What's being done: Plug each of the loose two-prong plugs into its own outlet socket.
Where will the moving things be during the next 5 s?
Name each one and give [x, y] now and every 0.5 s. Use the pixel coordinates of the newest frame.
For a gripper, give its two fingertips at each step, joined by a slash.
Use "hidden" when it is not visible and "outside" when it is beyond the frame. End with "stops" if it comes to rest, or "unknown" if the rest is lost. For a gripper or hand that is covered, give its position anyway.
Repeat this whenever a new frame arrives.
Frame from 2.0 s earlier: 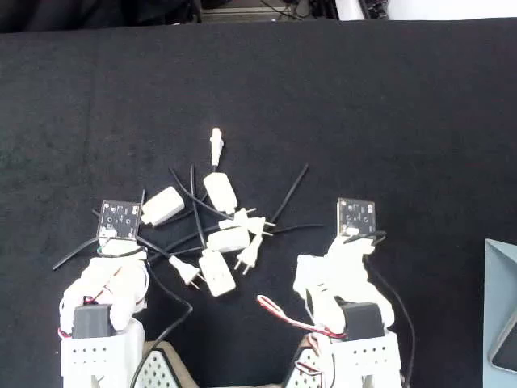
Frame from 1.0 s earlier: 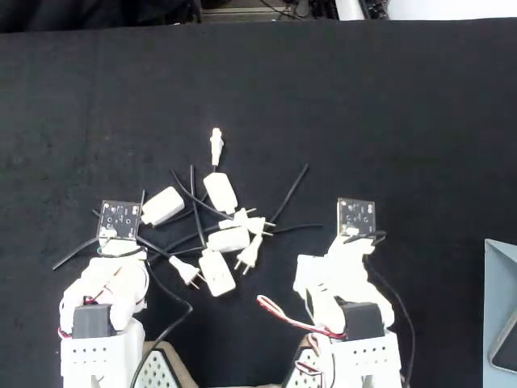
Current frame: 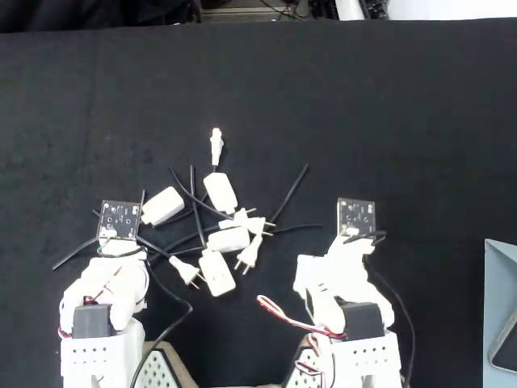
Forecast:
white outlet socket with black cord: [229, 240] [229, 240] [229, 240] [229, 240] [228, 240] [228, 241] [228, 241] [221, 250] stops
white outlet socket with black cord: [217, 272] [217, 272] [217, 272] [217, 272] [217, 272] [217, 272] [217, 272] [211, 281] [208, 285] stops
white two-prong plug with black cord: [185, 270] [185, 270] [185, 270] [185, 270] [185, 270] [185, 270] [185, 270] [179, 275] stops
white two-prong plug with black cord: [250, 253] [250, 253] [250, 253] [250, 253] [250, 253] [250, 253] [250, 253] [249, 259] [248, 265] stops
white two-prong plug with black cord: [235, 220] [235, 220] [235, 220] [235, 220] [235, 220] [235, 220] [235, 220] hidden [232, 230] stops
left gripper: [115, 247]/[124, 247] [105, 247]/[113, 246] [95, 247]/[103, 246] [84, 247]/[92, 246] stops
right gripper: [331, 250]/[341, 250] [324, 242]/[336, 240] [318, 234]/[330, 230] [311, 226]/[325, 220] [287, 227]/[303, 217] [262, 229]/[281, 215] [238, 230]/[258, 213] [243, 236]/[256, 222] [245, 232]/[255, 220] [242, 218]/[253, 208] [333, 232]/[346, 227]

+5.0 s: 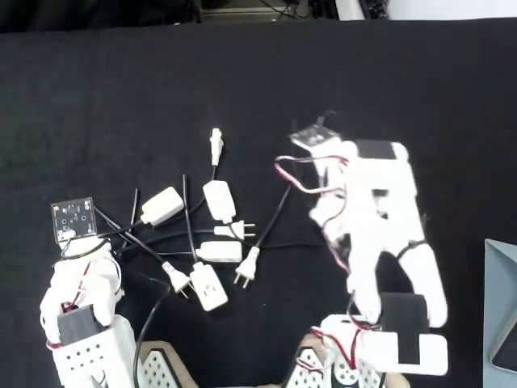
white two-prong plug with black cord: hidden [336, 264] [337, 256] [331, 247] [276, 217] [244, 218] [229, 233] [229, 241] [241, 230] [284, 221] [289, 224]
left gripper: [84, 247]/[92, 246] [84, 247]/[92, 246] [84, 246]/[92, 245] [78, 237]/[86, 236] [92, 178]/[97, 178] [139, 159]/[145, 160] [199, 182]/[204, 184] [211, 201]/[215, 204] [158, 191]/[163, 194] [135, 226]/[142, 228] [150, 224]/[158, 226]
right gripper: [333, 232]/[346, 227] [330, 264]/[343, 259] [330, 256]/[344, 251] [323, 246]/[337, 240] [268, 221]/[280, 212] [233, 224]/[249, 213] [219, 236]/[232, 223] [221, 245]/[229, 231] [231, 233]/[243, 221] [271, 217]/[286, 213] [275, 221]/[291, 217]

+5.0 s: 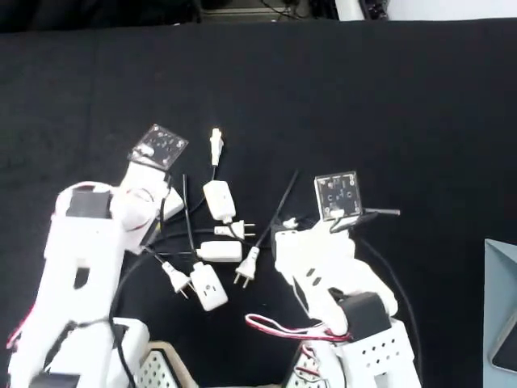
white two-prong plug with black cord: [289, 224] [286, 212] hidden hidden hidden hidden hidden hidden hidden hidden hidden
left gripper: [150, 224]/[158, 226] [132, 217]/[141, 219] [106, 224]/[115, 224] [101, 226]/[110, 225] [101, 226]/[110, 225] [102, 227]/[111, 226] [102, 227]/[111, 226] [102, 227]/[111, 226] [102, 227]/[111, 226] [102, 227]/[111, 226] [119, 243]/[126, 242]
right gripper: [275, 221]/[291, 217] [272, 209]/[287, 205] [224, 189]/[237, 181] [188, 183]/[200, 174] [170, 193]/[182, 184] [167, 196]/[179, 188] [167, 197]/[179, 188] [167, 200]/[179, 191] [167, 203]/[179, 194] stops

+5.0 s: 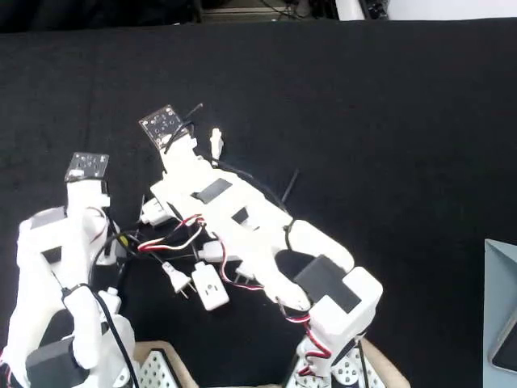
white two-prong plug with black cord: hidden hidden hidden hidden hidden hidden hidden hidden hidden [176, 183] [175, 206]
white outlet socket with black cord: [161, 208] [161, 208] [162, 211] [164, 215] [167, 218] [171, 224] stops
white two-prong plug with black cord: [177, 277] [177, 277] [179, 283] [182, 289] [183, 293] stops
left gripper: [119, 243]/[126, 242] [93, 188]/[101, 186] [100, 198]/[108, 197] [108, 209]/[116, 207] [113, 221]/[121, 218] [106, 232]/[114, 230] [103, 237]/[111, 235] [107, 227]/[115, 225] [112, 211]/[120, 209] [117, 196]/[125, 192] [99, 177]/[120, 167]
right gripper: [164, 204]/[176, 195] [164, 204]/[176, 195] [164, 205]/[176, 196] [164, 205]/[176, 197] [165, 207]/[177, 198] [170, 211]/[182, 201] [172, 213]/[184, 202] [168, 204]/[180, 195] [162, 191]/[174, 183] [156, 177]/[167, 171] [156, 202]/[168, 195]

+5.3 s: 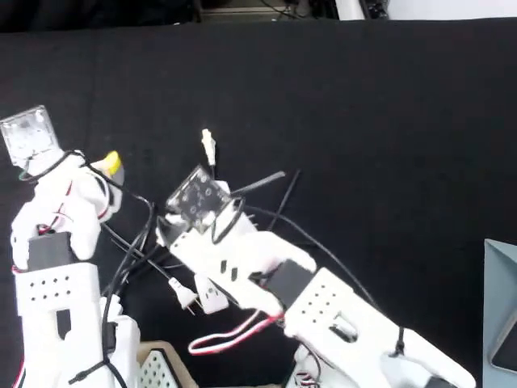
white two-prong plug with black cord: [174, 220] [187, 202] hidden hidden [177, 201] [179, 204] [180, 207] hidden hidden hidden [181, 206]
left gripper: [89, 166]/[116, 152] [100, 181]/[134, 169] [84, 198]/[117, 182] [66, 211]/[97, 192] [66, 211]/[97, 193] [66, 211]/[98, 193] [66, 211]/[98, 193] [66, 211]/[98, 193] [67, 212]/[98, 194] stops
right gripper: [157, 217]/[169, 209] [169, 196]/[180, 189] [172, 199]/[183, 190] [170, 204]/[182, 194] [162, 198]/[174, 190] [166, 203]/[178, 194] [169, 206]/[181, 196] [169, 211]/[181, 200] [168, 207]/[185, 195] [166, 201]/[189, 187] [165, 195]/[194, 179]

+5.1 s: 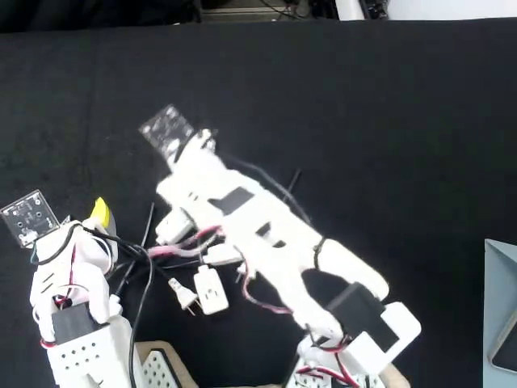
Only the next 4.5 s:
white two-prong plug with black cord: [181, 206] [183, 203] [182, 208] [182, 208] [182, 208] [183, 204] [185, 193] [188, 183] [203, 132] [218, 97]
white outlet socket with black cord: [174, 226] [174, 221] [174, 222] [174, 222] [174, 222] [175, 218] [176, 206] [177, 194] [189, 136] [200, 94]
left gripper: [69, 215]/[100, 197] [69, 215]/[100, 197] [67, 210]/[101, 193] [78, 200]/[117, 193] [123, 220]/[154, 225] [154, 228]/[178, 238] [162, 217]/[181, 224] [170, 207]/[184, 209] [172, 149]/[182, 150] [174, 105]/[185, 107]
right gripper: [165, 194]/[195, 177] [175, 160]/[209, 140] [181, 143]/[224, 118] [260, 169]/[301, 151] [290, 175]/[327, 165] [308, 178]/[343, 173] [308, 180]/[343, 175] stops

